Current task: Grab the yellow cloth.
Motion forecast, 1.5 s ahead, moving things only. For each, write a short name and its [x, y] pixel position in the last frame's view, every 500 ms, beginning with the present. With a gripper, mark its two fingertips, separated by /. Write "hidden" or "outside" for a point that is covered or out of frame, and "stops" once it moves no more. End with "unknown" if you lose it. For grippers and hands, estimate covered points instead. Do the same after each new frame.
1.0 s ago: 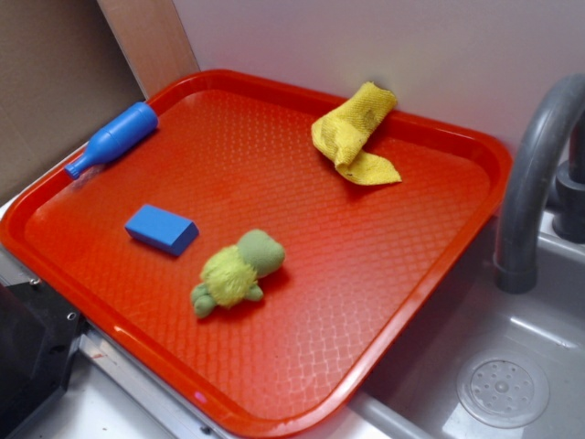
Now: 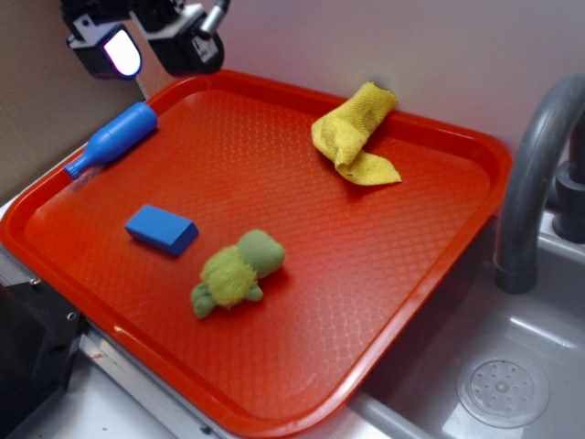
black robot gripper: [126, 77]/[183, 73] [151, 84]/[204, 85] [247, 121]/[304, 129] [299, 148]/[353, 161]

